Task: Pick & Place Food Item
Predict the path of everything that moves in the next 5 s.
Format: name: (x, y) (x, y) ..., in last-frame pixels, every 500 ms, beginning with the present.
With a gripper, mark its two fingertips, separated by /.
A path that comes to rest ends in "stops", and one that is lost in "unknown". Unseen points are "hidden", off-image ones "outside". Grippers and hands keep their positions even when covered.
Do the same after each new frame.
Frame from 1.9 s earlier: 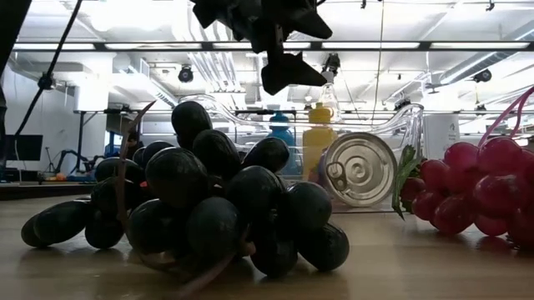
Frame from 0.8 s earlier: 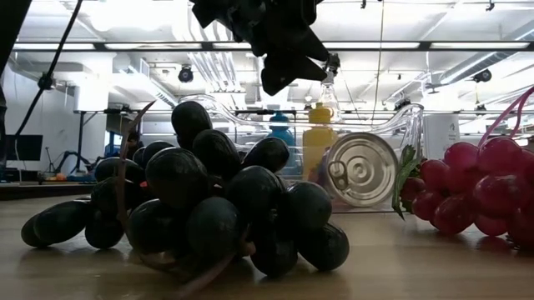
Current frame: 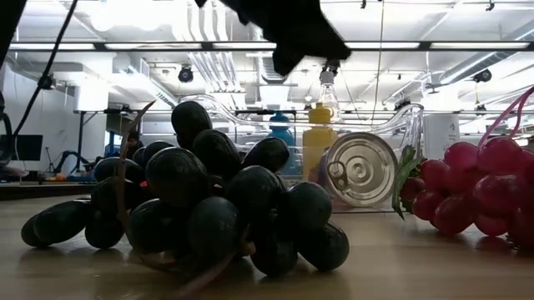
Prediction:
tuna can: (358, 169) (358, 169) (358, 169) (357, 169) (351, 169) (337, 170) (328, 171) stops
robot's left gripper: (347, 57)/(348, 57) (348, 108)/(348, 108) (338, 134)/(338, 134) (353, 122)/(353, 122) (360, 128)/(360, 128) (352, 130)/(352, 130) (334, 129)/(334, 129) (314, 134)/(314, 134) (301, 143)/(301, 143) (318, 137)/(318, 137) (304, 136)/(304, 136)

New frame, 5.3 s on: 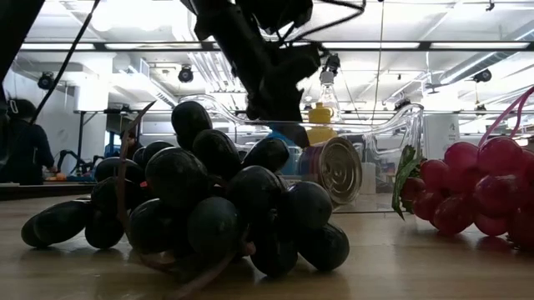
tuna can: (330, 171) (335, 171) (341, 170) (346, 170) (352, 170) (352, 170) (351, 170) (346, 170) (341, 171) stops
robot's left gripper: (307, 146)/(307, 146) (326, 138)/(326, 138) (344, 117)/(344, 117) (326, 143)/(326, 143) (313, 149)/(313, 149) (349, 119)/(349, 119) (354, 131)/(354, 131) (343, 139)/(343, 139) (321, 154)/(321, 154) (340, 133)/(340, 133) (328, 146)/(328, 146)

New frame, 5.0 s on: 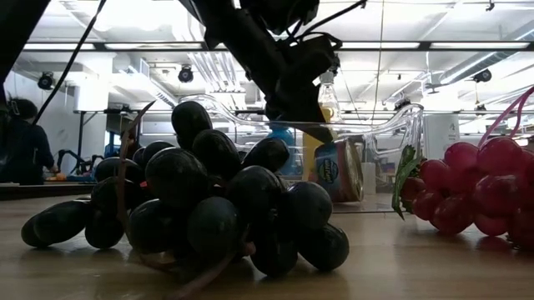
tuna can: (339, 171) (342, 179) (345, 186) stops
robot's left gripper: (328, 146)/(328, 146) (306, 165)/(306, 165) (303, 123)/(303, 123) (295, 41)/(295, 41) (283, 9)/(283, 9) (280, 12)/(280, 12) stops

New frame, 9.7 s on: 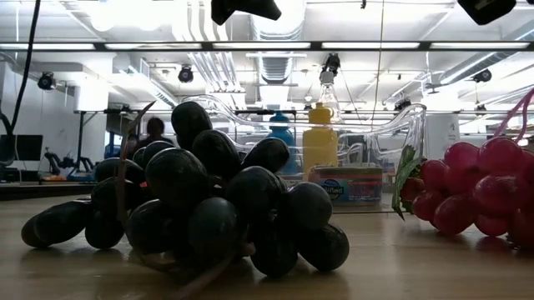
pink bottle with strap: hidden (531, 83) (525, 69) (515, 45) (502, 29) (478, 22) (415, 26) (352, 30) (325, 62) (299, 95) (287, 119)
robot's left gripper: (279, 16)/(279, 16) (278, 18)/(278, 18) (278, 18)/(278, 18) (278, 18)/(278, 18) (280, 16)/(284, 9) (280, 19)/(288, 1) (282, 10)/outside outside outside outside outside
robot's right gripper: outside outside outside outside outside outside outside outside (323, 4)/(322, 8) (303, 47)/(303, 50) (297, 69)/(297, 71)

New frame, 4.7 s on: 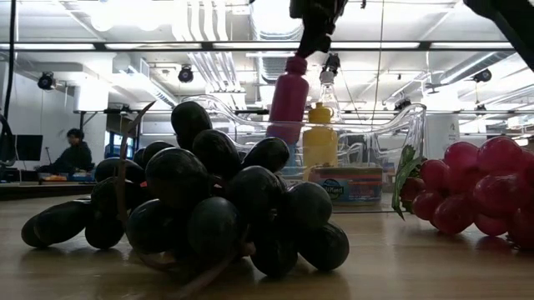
pink bottle with strap: (288, 107) (286, 127) (285, 140) (283, 143) stops
robot's left gripper: outside outside outside outside outside outside outside outside outside (188, 4)/outside (167, 27)/outside
robot's right gripper: (301, 56)/(301, 59) (295, 75)/(295, 78) (290, 93)/(290, 95) (290, 91)/(290, 95) (289, 89)/(291, 96) (304, 38)/(305, 48) outside outside outside outside outside

